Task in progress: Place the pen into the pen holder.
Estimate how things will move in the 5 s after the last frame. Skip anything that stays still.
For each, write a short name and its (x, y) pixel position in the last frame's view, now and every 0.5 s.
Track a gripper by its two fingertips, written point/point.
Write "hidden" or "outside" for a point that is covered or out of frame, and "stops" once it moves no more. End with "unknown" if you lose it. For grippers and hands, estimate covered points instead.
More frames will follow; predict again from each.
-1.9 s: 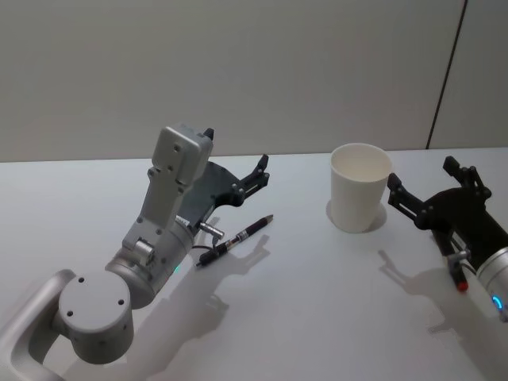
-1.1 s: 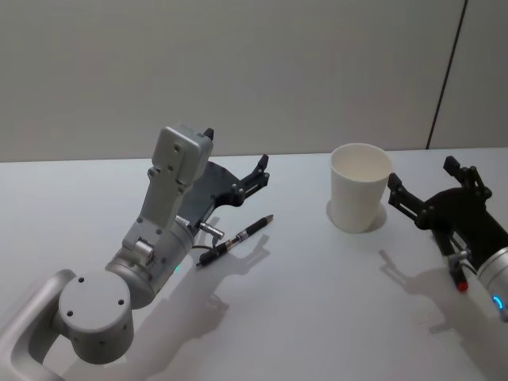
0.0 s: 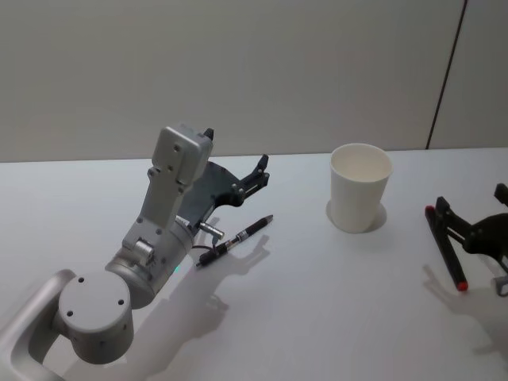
black marker with red ends: (446, 248) (446, 248) (446, 248) (446, 248) (446, 248) (445, 248) (442, 249) (436, 249) (432, 249) (430, 250) (429, 247)
robot's right gripper: (439, 200)/(497, 187) (454, 205)/outside (448, 209)/(504, 204) (435, 217)/(489, 210) (418, 225)/(469, 218) (404, 233)/(454, 225) (401, 235)/(443, 228) (408, 236)/(431, 232) (411, 237)/(429, 234) (413, 234)/(426, 232) (413, 230)/(423, 228)

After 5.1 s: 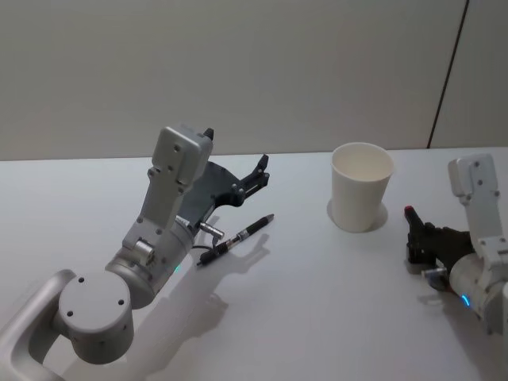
black marker with red ends: (429, 246) (433, 217) (438, 167) (444, 112) (426, 71) (395, 80) (364, 89) (345, 97) (336, 103) (352, 161) (362, 163)
robot's right gripper: (414, 228)/(423, 226) (418, 197)/(428, 194) (424, 152)/(435, 149) (430, 99)/(442, 94) (409, 60)/(421, 53) (376, 62)/(387, 55) (349, 80)/(358, 73) (330, 88)/(339, 82) (320, 94)/(329, 87) (306, 101)/(335, 81) (298, 107)/(342, 76)

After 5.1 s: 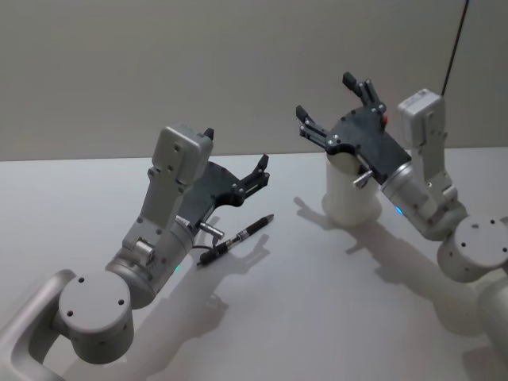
robot's left gripper: (211, 134)/(261, 160) (211, 134)/(261, 160) (211, 134)/(261, 160) (211, 134)/(261, 160) (211, 134)/(261, 160) (211, 134)/(261, 160) (215, 136)/(265, 163) (213, 147)/(260, 177) (203, 167)/(247, 198) (207, 188)/(247, 219) (208, 210)/(243, 243)
robot's right gripper: (298, 107)/(343, 75) (312, 107)/(361, 74) (333, 109)/(385, 78) (357, 127)/(409, 101) (381, 157)/(434, 137) (391, 176)/(445, 159) stops

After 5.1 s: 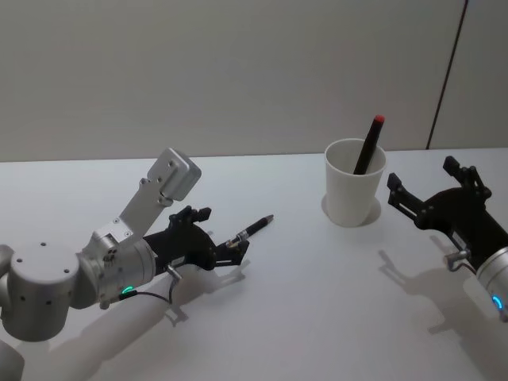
black and silver ballpoint pen: (235, 240) (235, 240) (235, 240) (235, 240) (235, 240) (235, 240) (235, 240) (235, 240) (235, 240) (238, 243) (236, 225)
robot's left gripper: (207, 214)/(242, 246) (203, 226)/(238, 255) (198, 226)/(234, 253) (197, 226)/(233, 253) (199, 228)/(234, 256) (204, 233)/(238, 261) (210, 238)/(237, 261) (213, 240)/(235, 259) (213, 242)/(232, 257) (221, 248)/(227, 253) (221, 246)/(227, 251)

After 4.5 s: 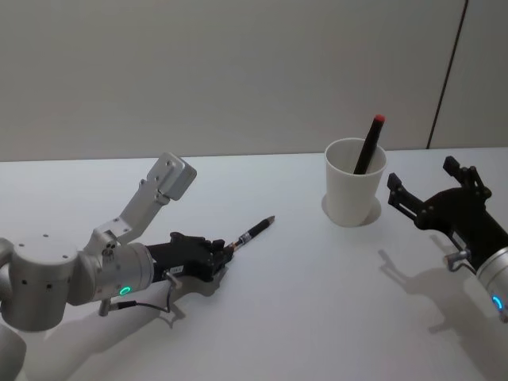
black and silver ballpoint pen: (238, 243) (236, 225) (233, 207) (228, 172) (245, 159) (289, 169) (314, 178) (322, 180) (325, 180) stops
robot's left gripper: (221, 248)/(227, 253) (221, 246)/(227, 251) (217, 221)/(223, 225) (206, 184)/(213, 188) (223, 174)/(229, 179) (268, 184)/(273, 191) (292, 190)/(297, 198) (299, 191)/(304, 199) stops
robot's right gripper: (390, 176)/(444, 159) (390, 176)/(444, 159) (390, 176)/(444, 159) (390, 176)/(444, 159) (390, 176)/(444, 159) (390, 176)/(444, 159) (390, 176)/(444, 159) (391, 172)/(443, 157) (395, 191)/(442, 177) (379, 212)/(419, 197) (367, 208)/(398, 197)

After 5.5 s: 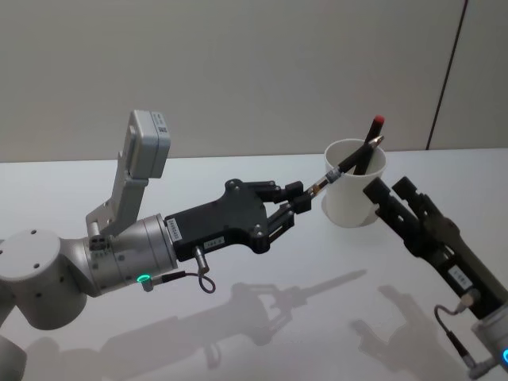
black and silver ballpoint pen: (326, 180) (326, 180) (326, 180) (326, 180) (326, 180) (326, 180) (328, 182) (333, 186) (338, 190) stops
robot's left gripper: (302, 192)/(307, 200) (302, 192)/(307, 200) (302, 192)/(307, 200) (302, 192)/(307, 200) (302, 192)/(307, 200) (302, 192)/(307, 200) (302, 192)/(307, 200) (302, 192)/(307, 200) (302, 189)/(311, 203) (296, 177)/(321, 214) (292, 174)/(322, 219)
robot's right gripper: (372, 182)/(400, 179) (369, 156)/(397, 157) (353, 145)/(382, 148) (335, 143)/(364, 146) (327, 146)/(354, 147) (332, 147)/(358, 149) (338, 147)/(354, 148) (346, 149)/(351, 150) stops

